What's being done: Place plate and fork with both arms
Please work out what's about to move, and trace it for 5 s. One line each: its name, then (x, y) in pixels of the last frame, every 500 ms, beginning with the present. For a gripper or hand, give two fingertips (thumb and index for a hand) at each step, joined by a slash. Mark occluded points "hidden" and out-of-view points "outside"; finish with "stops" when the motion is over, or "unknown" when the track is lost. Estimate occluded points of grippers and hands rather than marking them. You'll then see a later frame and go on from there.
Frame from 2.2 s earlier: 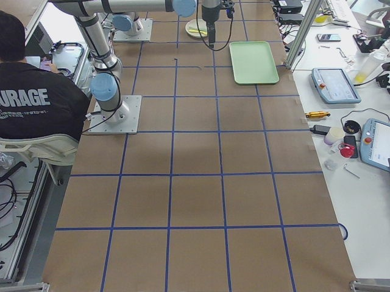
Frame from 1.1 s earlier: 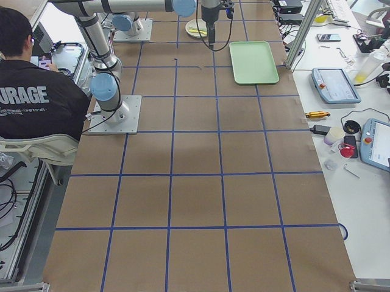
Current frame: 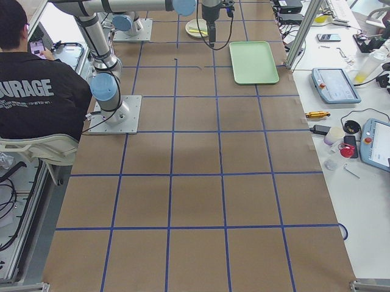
white round plate: (198, 28) (198, 28) (198, 28) (198, 28) (198, 28) (198, 28) (201, 28) (217, 28) (232, 32) (247, 45) (252, 51)
yellow plastic fork: (199, 31) (199, 31) (199, 31) (199, 31) (199, 31) (198, 31) (201, 31) (215, 31) (230, 36) (246, 50) (252, 56)
pale green spoon: (197, 28) (197, 28) (197, 28) (197, 28) (197, 28) (197, 28) (200, 28) (214, 28) (229, 32) (244, 45) (249, 52)
smartphone with lit screen: (38, 49) (34, 48) (31, 46) (29, 46) (27, 46) (26, 45) (25, 43) (22, 42) (20, 40) (22, 38) (24, 39)
right gripper: outside outside outside outside (198, 22)/(198, 19) (198, 22)/(198, 20) (202, 22)/(202, 20) (213, 21)/(213, 20) (226, 25)/(226, 24) (240, 38)/(240, 35) (245, 41)/(244, 39)
human hand on the right: (41, 52)/(46, 48) (37, 50)/(42, 46) (33, 48)/(39, 45) (31, 48)/(37, 44) (30, 47)/(35, 44) (29, 47)/(34, 43) (27, 46)/(32, 42) (23, 44)/(30, 41) (20, 41)/(29, 39) (23, 38)/(31, 36) (25, 38)/(32, 36)

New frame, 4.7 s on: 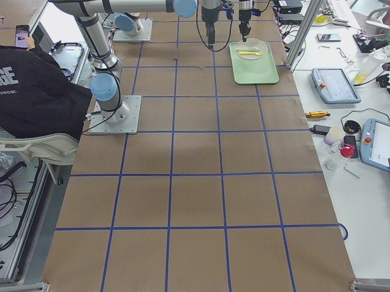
white round plate: (251, 49) (252, 52) (254, 56) stops
yellow plastic fork: (250, 54) (252, 57) (254, 60) stops
pale green spoon: (248, 49) (249, 53) (251, 56) stops
smartphone with lit screen: (22, 38) (24, 39) (26, 40) (29, 42) (31, 45) (33, 48) (34, 49) (34, 49) hidden hidden hidden
left gripper: (211, 49)/(211, 46) (211, 49)/(211, 46) (211, 49)/(211, 46) (211, 49)/(211, 46) (211, 49)/(211, 46) (211, 49)/(211, 46) (215, 49)/(215, 46) (225, 52)/(225, 49) (239, 57)/(239, 54) (249, 61)/(249, 58) (249, 61)/(249, 58)
human hand on the right: (24, 37)/(31, 35) (25, 38)/(33, 37) (26, 40)/(35, 38) (28, 41)/(37, 40) (30, 42)/(39, 41) (32, 43)/(41, 43) (33, 42)/(42, 42) (32, 41)/(41, 40) outside outside outside

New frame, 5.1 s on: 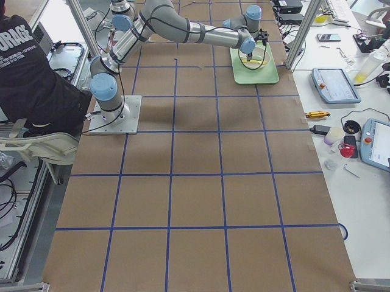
yellow plastic fork: (255, 61) (255, 61) (255, 61) (255, 61) (257, 59) (257, 67) (257, 74) stops
smartphone with lit screen: hidden hidden hidden hidden hidden hidden hidden hidden hidden (52, 85) (40, 88)
left gripper: (249, 61)/(249, 58) (250, 63)/(250, 60) (250, 64)/(250, 61) (251, 63)/(251, 61) (253, 60)/(253, 58) (254, 68)/(254, 66) (253, 73)/(253, 70) (251, 67)/(251, 64) (237, 60)/(237, 57) (214, 53)/(214, 49) (209, 53)/(209, 50)
human hand on the right: outside outside outside outside outside outside outside outside outside (50, 83)/(62, 77) (42, 87)/(50, 80)
human hand on the left: outside outside outside outside outside outside outside outside outside (46, 82)/(50, 82) (32, 86)/(37, 86)

